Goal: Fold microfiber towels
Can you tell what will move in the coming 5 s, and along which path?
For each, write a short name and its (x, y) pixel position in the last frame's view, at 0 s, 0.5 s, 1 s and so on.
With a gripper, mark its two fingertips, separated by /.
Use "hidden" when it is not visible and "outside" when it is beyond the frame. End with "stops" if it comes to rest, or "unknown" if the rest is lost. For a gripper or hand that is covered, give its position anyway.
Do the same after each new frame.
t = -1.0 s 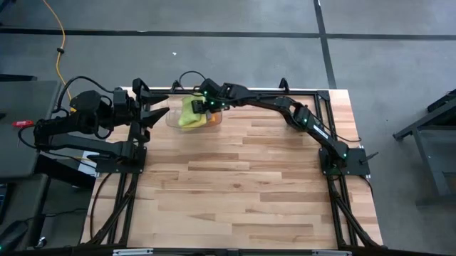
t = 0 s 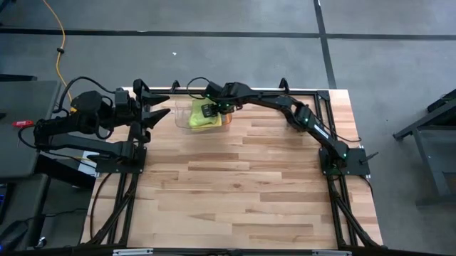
clear plastic container: (203, 114) (208, 113) (213, 113) (216, 112) stops
lime green microfiber towel: (205, 113) (211, 113) (217, 112) (220, 112) stops
robot's left gripper: (169, 97)/(170, 108) (171, 98)/(172, 109) (171, 97)/(173, 107) (172, 98)/(173, 108) (172, 99)/(174, 109) (172, 97)/(174, 107) (172, 96)/(174, 106) (171, 95)/(174, 104) (171, 95)/(174, 105) (172, 94)/(174, 103) (178, 99)/(180, 108)
robot's right gripper: (214, 114)/(222, 113) (220, 112)/(228, 110) (225, 110)/(233, 107) (232, 108)/(241, 105) (238, 104)/(246, 100) (222, 104)/(222, 103) (229, 108)/(230, 108) (231, 115)/(231, 115) (229, 116)/(229, 116) (235, 106)/(235, 106) (251, 113)/(251, 113)

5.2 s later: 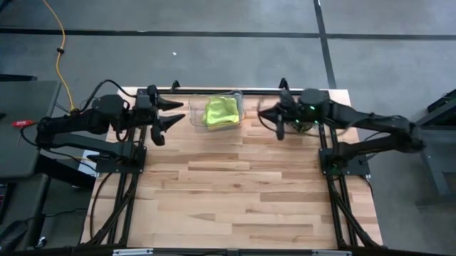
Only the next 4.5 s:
robot's left gripper: (183, 104)/(185, 113) (188, 124)/(188, 124) (174, 134)/(174, 134) (180, 144)/(180, 144) stops
robot's right gripper: (257, 114)/(257, 114) (262, 121)/(262, 121) (262, 122)/(262, 122) (262, 126)/(262, 126) (276, 137)/(276, 137) (289, 149)/(289, 149) (284, 146)/(284, 146) stops

